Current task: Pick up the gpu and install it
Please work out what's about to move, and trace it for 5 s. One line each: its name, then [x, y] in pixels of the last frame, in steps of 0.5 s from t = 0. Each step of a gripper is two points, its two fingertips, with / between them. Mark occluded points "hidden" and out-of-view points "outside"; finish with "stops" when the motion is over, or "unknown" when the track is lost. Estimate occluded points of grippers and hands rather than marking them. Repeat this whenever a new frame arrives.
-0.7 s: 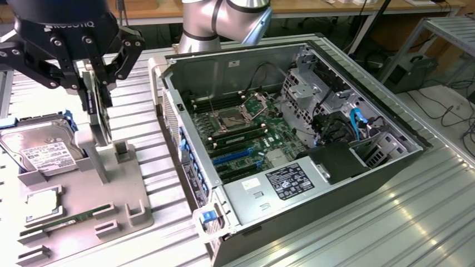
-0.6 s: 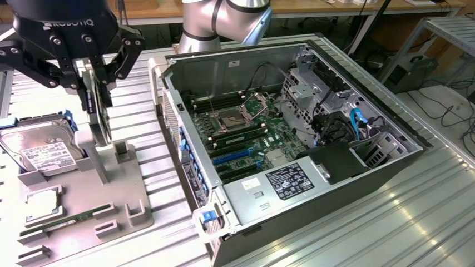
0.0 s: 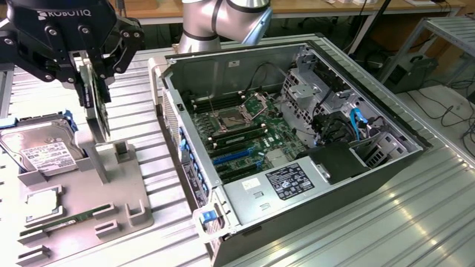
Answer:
graphics card: [94, 100] [95, 100] [96, 100] [101, 98] [109, 97] [116, 95] [122, 94] [128, 93] [135, 92] [143, 90] [151, 89]
gripper: [105, 99]/[89, 102] [105, 99]/[89, 102] [106, 99]/[90, 101] [111, 98]/[95, 101] [117, 97]/[102, 100] [125, 96]/[110, 98] [131, 95]/[116, 97] [136, 94]/[121, 96] [143, 93]/[128, 95] [149, 92]/[135, 94] [156, 91]/[142, 93]

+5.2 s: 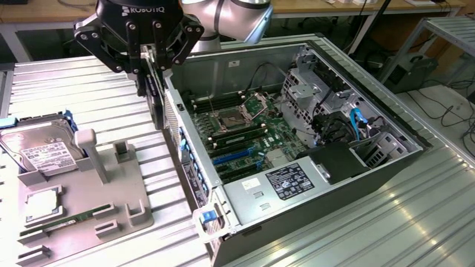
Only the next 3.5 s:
graphics card: [154, 89] [160, 88] [165, 88] [171, 87] [178, 86] [184, 85] [191, 85] [197, 84]
gripper: [159, 90]/[145, 92] [164, 89]/[150, 91] [169, 88]/[156, 90] [174, 88]/[161, 90] [179, 87]/[166, 89] [185, 86]/[173, 88] [192, 85]/[180, 86] [196, 84]/[184, 86]

